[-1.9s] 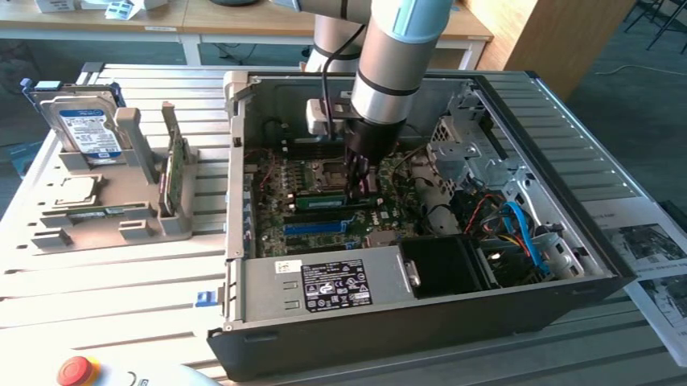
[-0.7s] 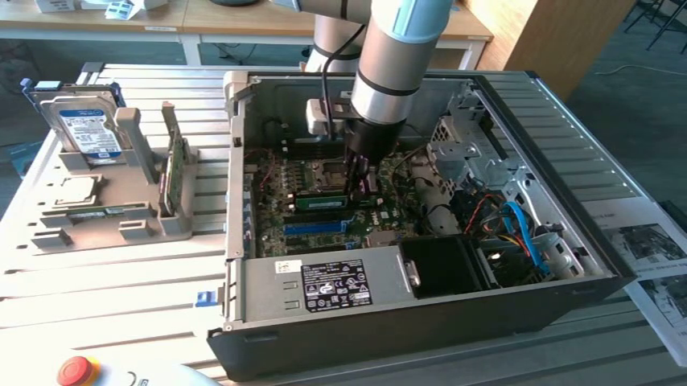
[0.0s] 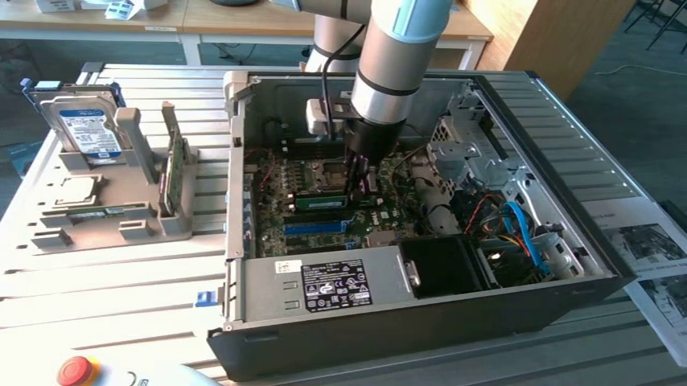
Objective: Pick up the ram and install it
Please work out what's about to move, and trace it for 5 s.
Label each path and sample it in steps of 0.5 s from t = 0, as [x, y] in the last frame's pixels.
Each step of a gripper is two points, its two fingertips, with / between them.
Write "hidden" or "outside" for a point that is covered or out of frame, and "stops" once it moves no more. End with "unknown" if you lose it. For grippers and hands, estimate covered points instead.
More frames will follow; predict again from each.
gripper: [351, 193]/[353, 204] [351, 191]/[354, 202] [352, 188]/[354, 198] [353, 183]/[355, 194] [354, 178]/[356, 188] [355, 172]/[357, 182] [356, 167]/[358, 178] [357, 162]/[359, 173] [358, 157]/[360, 167] [359, 152]/[361, 162] [359, 147]/[362, 157]

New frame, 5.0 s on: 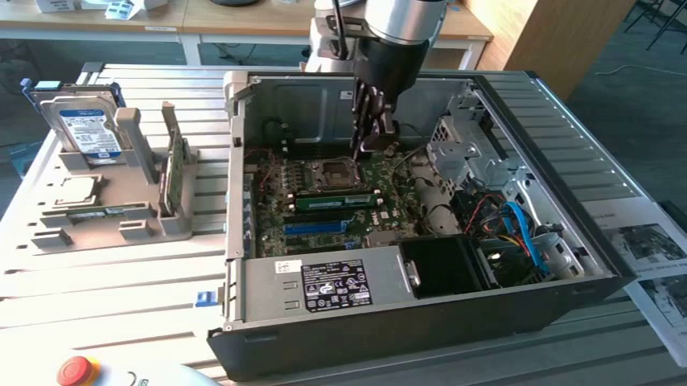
gripper: [359, 147]/[362, 157] [361, 141]/[364, 152] [361, 136]/[365, 146] [363, 131]/[366, 141] [363, 127]/[367, 137] [363, 127]/[367, 137] [363, 127]/[367, 137] [363, 127]/[366, 137] stops

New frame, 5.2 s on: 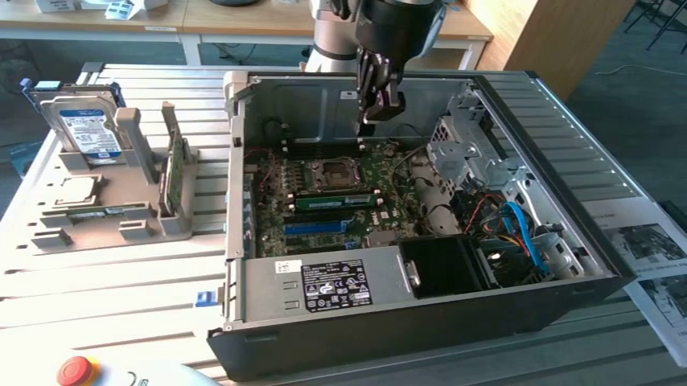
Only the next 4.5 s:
gripper: [365, 131]/[365, 132] [365, 131]/[365, 132] [365, 131]/[365, 132] [367, 131]/[368, 132] [374, 131]/[374, 132] [382, 132]/[383, 133] [391, 133]/[391, 133] [401, 134]/[401, 134] stops

